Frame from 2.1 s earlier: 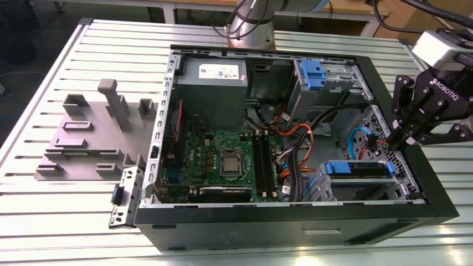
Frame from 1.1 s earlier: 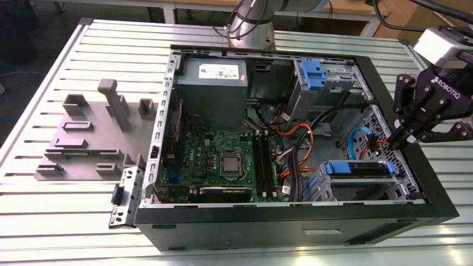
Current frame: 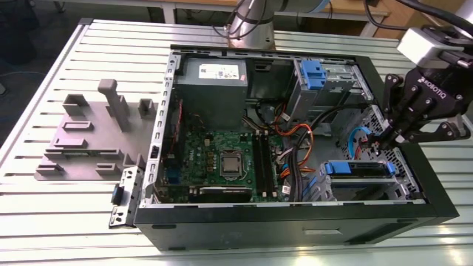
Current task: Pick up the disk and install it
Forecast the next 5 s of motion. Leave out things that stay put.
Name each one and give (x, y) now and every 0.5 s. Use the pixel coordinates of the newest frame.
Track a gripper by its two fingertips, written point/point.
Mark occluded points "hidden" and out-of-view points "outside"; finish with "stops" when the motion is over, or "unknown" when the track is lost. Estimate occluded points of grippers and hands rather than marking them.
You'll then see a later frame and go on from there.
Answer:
gripper: (385, 143)/(388, 146) (385, 144)/(388, 147) (384, 144)/(387, 148) (384, 145)/(387, 148) (384, 145)/(387, 148) (383, 145)/(386, 148) (383, 144)/(385, 148) (383, 145)/(385, 148) (382, 148)/(385, 151) (378, 148)/(381, 152) (378, 148)/(380, 152)

